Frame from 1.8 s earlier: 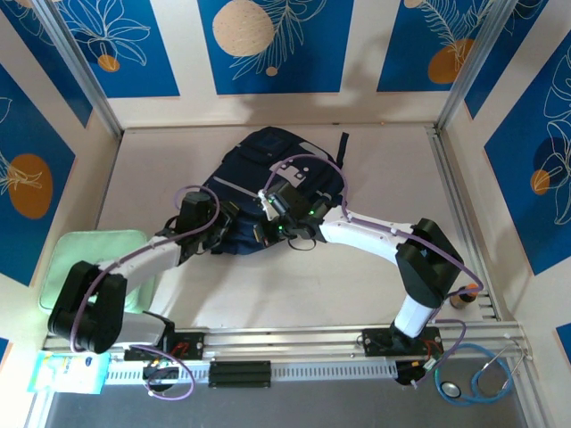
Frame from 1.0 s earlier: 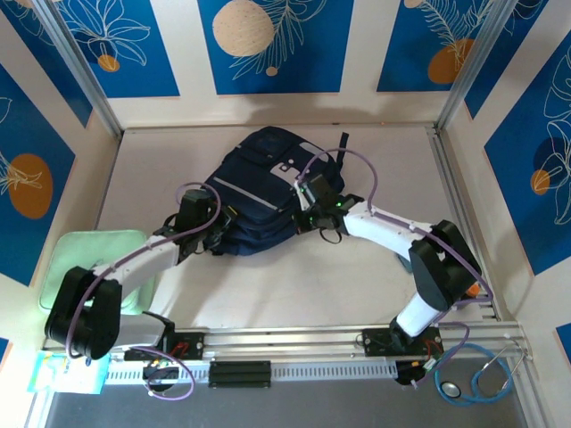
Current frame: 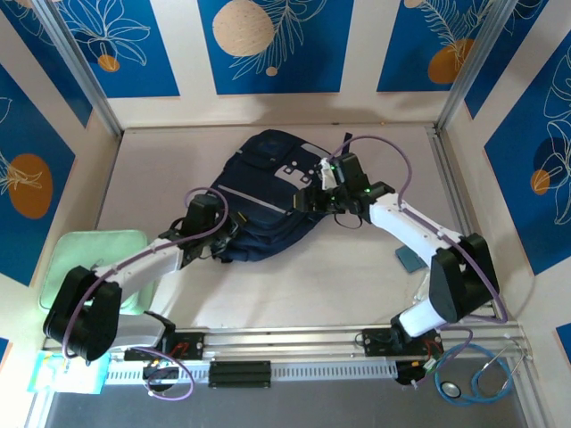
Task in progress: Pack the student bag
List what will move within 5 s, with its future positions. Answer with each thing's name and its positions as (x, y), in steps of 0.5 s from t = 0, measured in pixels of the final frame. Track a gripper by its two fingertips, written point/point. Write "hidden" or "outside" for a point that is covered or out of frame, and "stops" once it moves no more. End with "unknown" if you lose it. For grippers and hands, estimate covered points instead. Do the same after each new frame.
robot's left gripper: (241, 224)/(243, 221) (243, 227)/(248, 221) (246, 233)/(254, 224) (246, 233)/(256, 223) (247, 233)/(258, 222) (241, 234)/(254, 224) (262, 230)/(280, 229) (275, 235)/(285, 237) (279, 239)/(280, 239) (288, 236)/(288, 236) (298, 236)/(298, 236)
robot's right gripper: (298, 202)/(316, 203) (283, 204)/(300, 203) (278, 227)/(294, 222) (285, 232)/(294, 227) (282, 235)/(282, 235) (293, 223)/(306, 219) (312, 203)/(325, 206) (319, 202)/(331, 208) (318, 203)/(330, 208) (315, 205)/(325, 211) (306, 208)/(313, 215)

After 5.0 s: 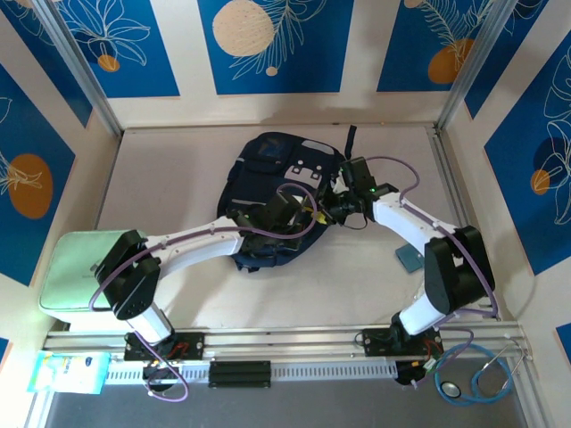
navy blue backpack: (282, 198) (282, 198) (286, 199) (289, 199) (292, 200) stops
robot's left gripper: (298, 236)/(298, 236) (296, 236)/(296, 236) (269, 233)/(269, 233) (242, 225)/(242, 225) (267, 217)/(267, 217) (254, 225)/(260, 227) (242, 225)/(253, 226) (249, 226)/(260, 227) (253, 230)/(257, 230) (250, 225)/(250, 225) (247, 214)/(247, 214)
robot's right gripper: (305, 208)/(313, 215) (306, 212)/(308, 213) (314, 209)/(315, 210) (325, 204)/(327, 206) (329, 204)/(338, 214) (311, 227)/(320, 236) (317, 219)/(320, 222) (319, 213)/(321, 215) (319, 212)/(320, 213) (327, 208)/(327, 209) (331, 207)/(331, 208)

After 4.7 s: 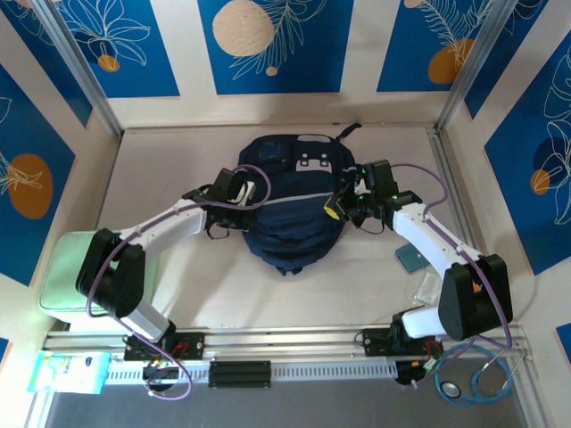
navy blue backpack: (294, 200) (294, 201) (294, 201) (290, 201) (285, 201) (280, 201) stops
teal wallet: (416, 255) (416, 255) (416, 255) (416, 255) (416, 255) (416, 255) (415, 250) (409, 244) (409, 244) (393, 243) (377, 237)
robot's left gripper: (247, 220)/(247, 220) (249, 210)/(249, 210) (244, 207)/(244, 207) (229, 217)/(231, 218) (203, 200)/(232, 207) (202, 187)/(232, 188) (212, 189)/(240, 188) (214, 191)/(242, 190) (217, 196)/(244, 195) stops
robot's right gripper: (329, 207)/(329, 208) (333, 207)/(333, 208) (331, 209)/(331, 209) (323, 206)/(323, 206) (337, 198)/(352, 207) (399, 222)/(412, 236) (400, 224)/(411, 239) (360, 219)/(374, 229) (392, 231)/(409, 241) (397, 236)/(403, 239) (369, 230)/(369, 230)

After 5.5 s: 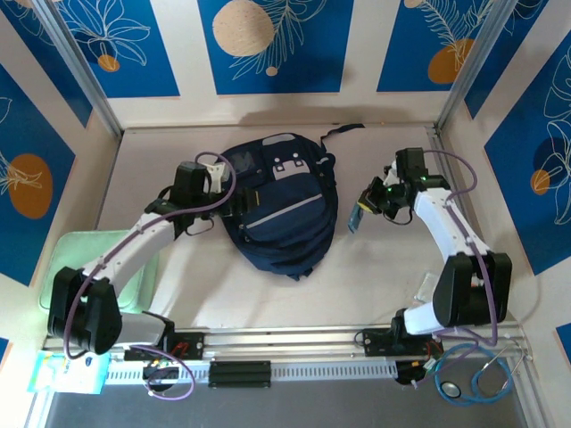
navy blue backpack: (279, 201) (279, 201) (279, 201) (279, 201) (279, 201) (279, 201) (279, 201) (280, 200) (285, 201) (290, 203) (294, 205)
teal wallet: (357, 216) (309, 193) (309, 205) (315, 205) (328, 197) (342, 194) (356, 190) (343, 196) (319, 199) (313, 198) (311, 195)
robot's left gripper: (232, 202)/(256, 199) (267, 202)/(287, 198) (293, 209)/(302, 207) (293, 210)/(303, 208) (278, 207)/(299, 218) (284, 218)/(298, 235) (289, 221)/(293, 226) (291, 207)/(292, 208) (301, 190)/(302, 190) (302, 179)/(303, 180) (305, 177)/(307, 178)
robot's right gripper: (361, 204)/(361, 204) (315, 185)/(315, 185) (313, 195)/(318, 202) (317, 209)/(318, 210) (351, 186)/(352, 187) (359, 190)/(360, 190) (363, 191)/(363, 192) (357, 194)/(358, 195) (323, 201)/(324, 202) (309, 184)/(313, 190) (319, 192)/(324, 200)

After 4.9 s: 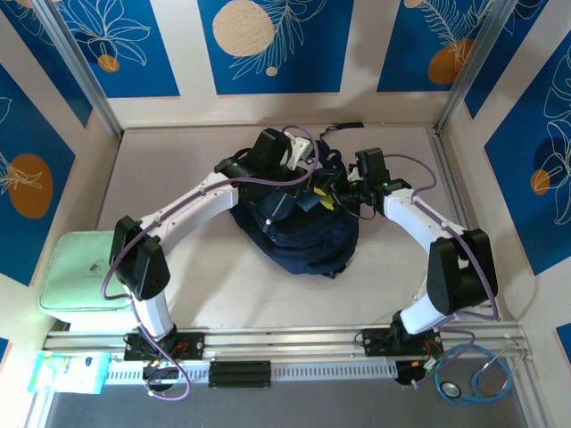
navy blue backpack: (294, 205) (294, 204) (296, 206) (297, 206) (298, 205) (298, 205) (299, 204) (297, 207) (295, 201) (301, 192) (301, 190)
robot's left gripper: (304, 178)/(306, 178) (305, 180)/(307, 180) (309, 181)/(311, 182) (296, 205)/(313, 212) (253, 217)/(265, 214) (263, 214)/(270, 211) (270, 213)/(272, 212) (269, 210)/(269, 210) (272, 206)/(272, 206) (289, 202)/(289, 202) (294, 201)/(294, 201)
robot's right gripper: (318, 190)/(323, 199) (315, 193)/(318, 197) (326, 194)/(331, 204) (359, 202)/(366, 216) (345, 212)/(355, 226) (337, 213)/(346, 224) (338, 218)/(350, 231) (329, 198)/(339, 208) (332, 183)/(345, 191) (309, 224)/(323, 226) (311, 229)/(322, 230)

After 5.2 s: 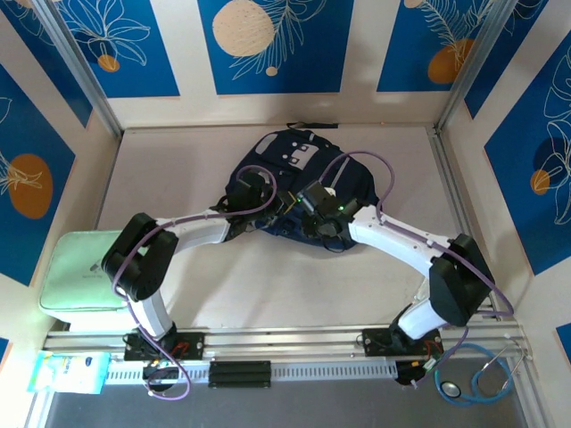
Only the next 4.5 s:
navy blue backpack: (302, 190) (302, 190) (302, 189) (294, 189) (284, 188) (278, 188) (277, 188) (278, 188) (265, 191) (255, 193)
robot's left gripper: (294, 201)/(294, 201) (295, 200)/(295, 200) (295, 201)/(295, 200) (299, 203)/(299, 203) (262, 208)/(267, 200) (251, 215)/(257, 206) (257, 211)/(257, 210) (257, 210)/(257, 209) (213, 218)/(225, 208) (217, 217)/(227, 205)
robot's right gripper: (311, 226)/(321, 227) (312, 223)/(319, 223) (321, 225)/(322, 225) (347, 225)/(348, 225) (313, 220)/(314, 220) (267, 226)/(268, 226) (278, 227)/(278, 226) (314, 208)/(314, 208) (270, 216)/(270, 216) (251, 220)/(252, 219)

